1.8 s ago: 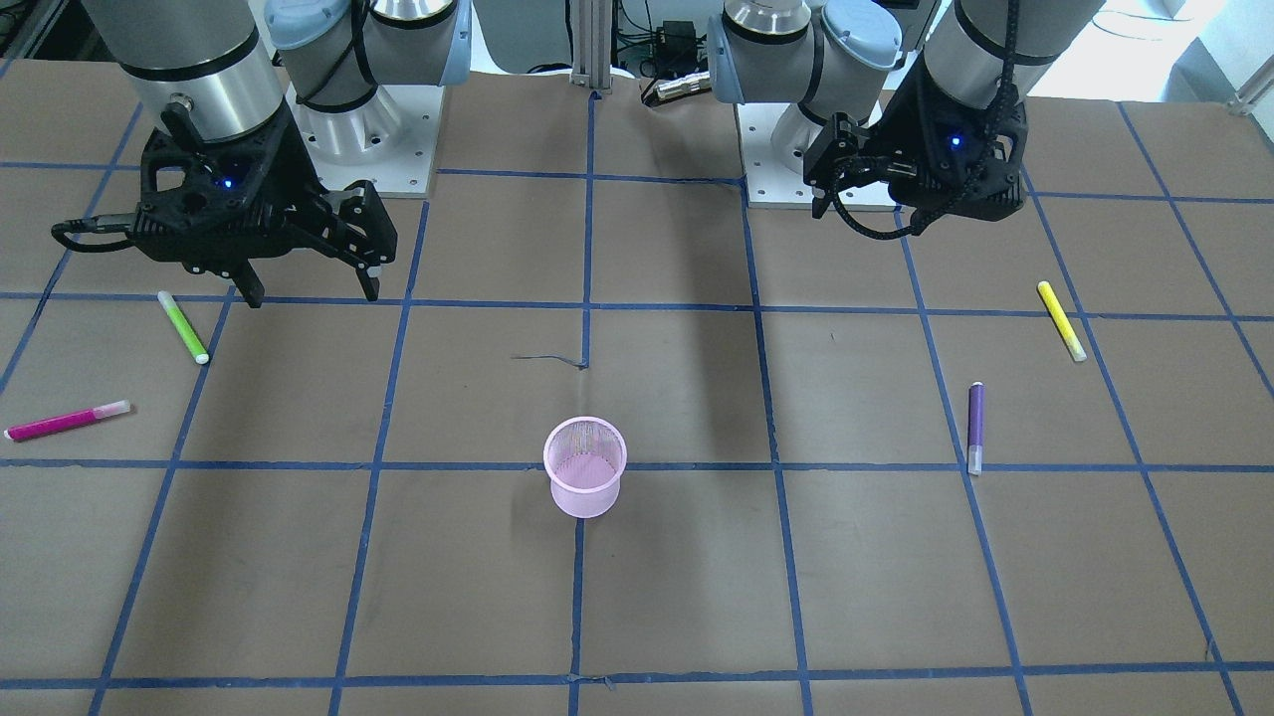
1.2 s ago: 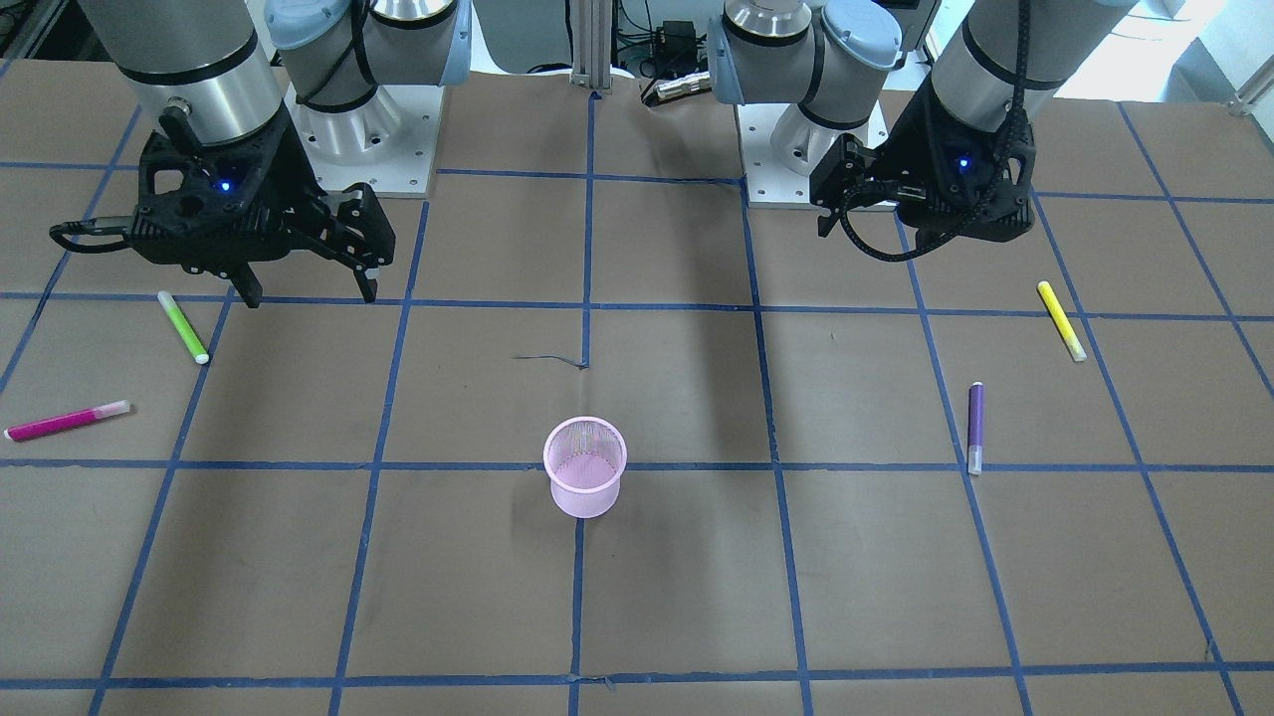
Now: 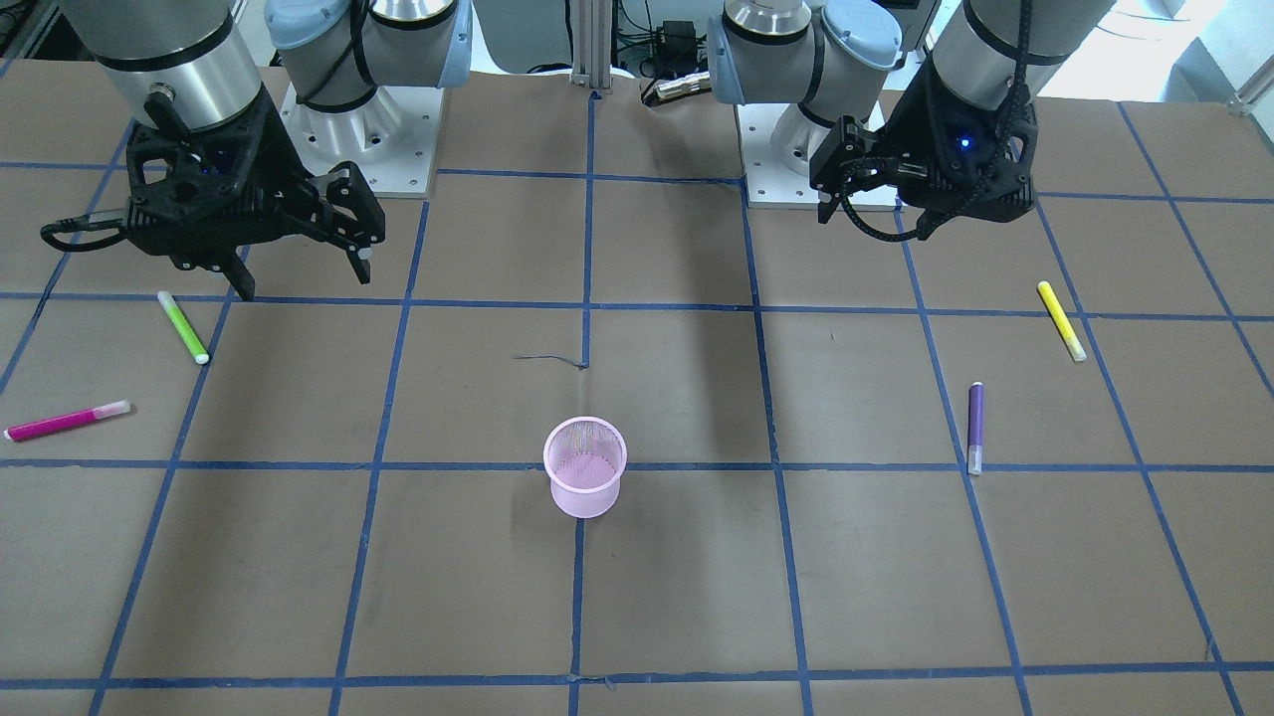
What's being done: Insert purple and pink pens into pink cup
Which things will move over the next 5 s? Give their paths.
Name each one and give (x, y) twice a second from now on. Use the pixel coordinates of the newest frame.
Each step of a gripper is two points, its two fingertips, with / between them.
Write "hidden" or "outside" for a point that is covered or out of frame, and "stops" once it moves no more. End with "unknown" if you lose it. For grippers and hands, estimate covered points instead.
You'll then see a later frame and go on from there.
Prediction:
robot's left gripper: (914, 236)/(825, 221) (987, 275)/(903, 268) (1074, 303)/(999, 295) (1119, 329)/(1039, 311) (1104, 359)/(1028, 332) (1077, 374)/(1006, 345) (1049, 386)/(982, 356) (1031, 400)/(967, 370) (1015, 406)/(956, 376) (1004, 408)/(952, 380) (993, 404)/(958, 385)
robot's right gripper: (363, 276)/(256, 292) (259, 223)/(158, 269) (60, 239)/outside outside outside (28, 382)/(12, 445) (51, 392)/(34, 449) (57, 397)/(41, 449) (60, 408)/(49, 444) (60, 418)/(55, 434) (45, 419)/(41, 432)

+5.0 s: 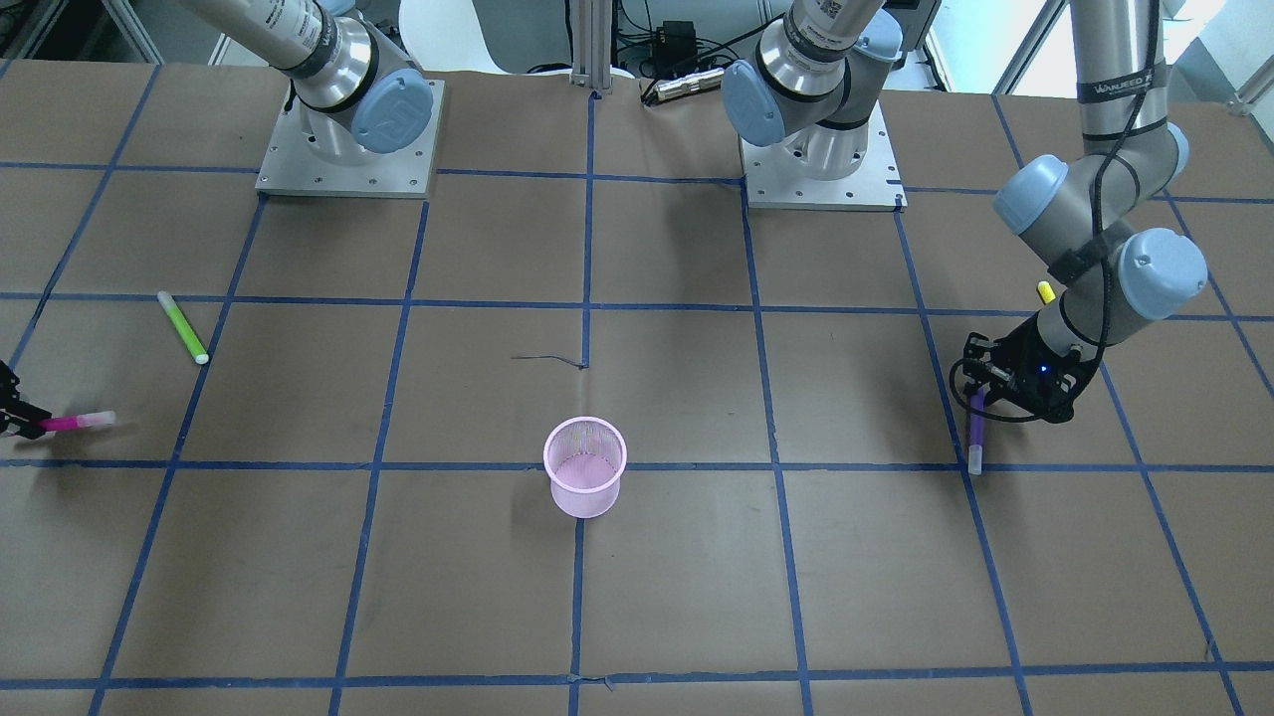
pink pen: (52, 424) (72, 413) (156, 412) (353, 421) (492, 431) (538, 447) (555, 455) (571, 463) stops
purple pen: (975, 428) (1016, 435) (1054, 442) (1071, 453) (1059, 464) (1028, 469) (994, 467) (959, 466) (918, 460) (851, 446) (734, 421)
robot's left gripper: (991, 403)/(959, 386) (994, 403)/(983, 397) (1068, 412)/(1055, 406) (1094, 418)/(1080, 412) (1097, 431)/(1081, 423) (1078, 435)/(1063, 426) (1066, 436)/(1051, 427) (1028, 439)/(1014, 429) (977, 438)/(965, 427) (886, 424)/(877, 412) (762, 403)/(760, 391)
robot's right gripper: (42, 419)/(38, 431) (7, 410)/outside (113, 403)/(107, 419) (353, 412)/(349, 427) (487, 419)/(485, 432) (536, 432)/(536, 444) (556, 431)/(557, 444) (549, 412)/(552, 460) (493, 411)/(475, 461) (362, 385)/(314, 438) (329, 344)/(242, 396)

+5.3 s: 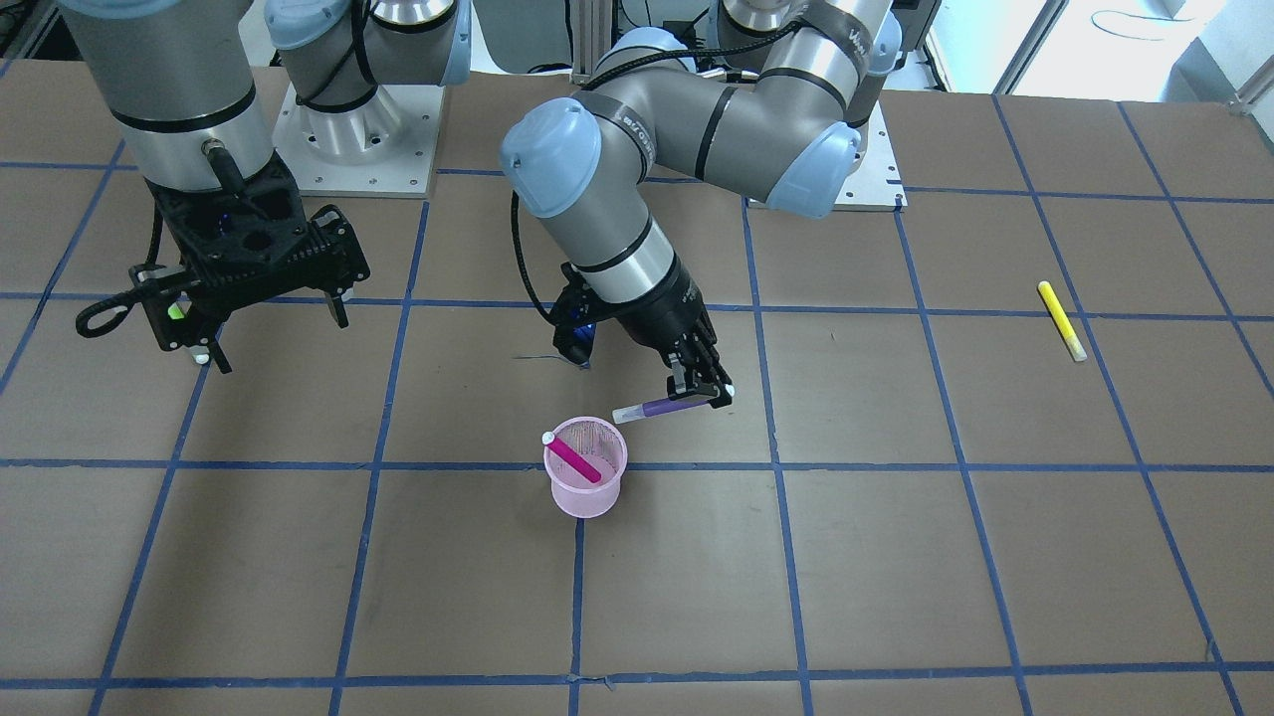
purple pen: (663, 406) (629, 422) (617, 431) (604, 444) (592, 460) stops
robot's left gripper: (719, 405)/(719, 393) (683, 427)/(684, 415) (670, 441)/(672, 429) (663, 434)/(666, 423) (648, 442)/(658, 400) (646, 438)/(658, 383) (732, 447)/(727, 384) (904, 471)/(840, 409) (936, 396)/(837, 372) (929, 324)/(838, 325) (955, 304)/(868, 312)
robot's right gripper: (340, 315)/(232, 350) (359, 289)/(253, 290) (369, 276)/(266, 273) stops

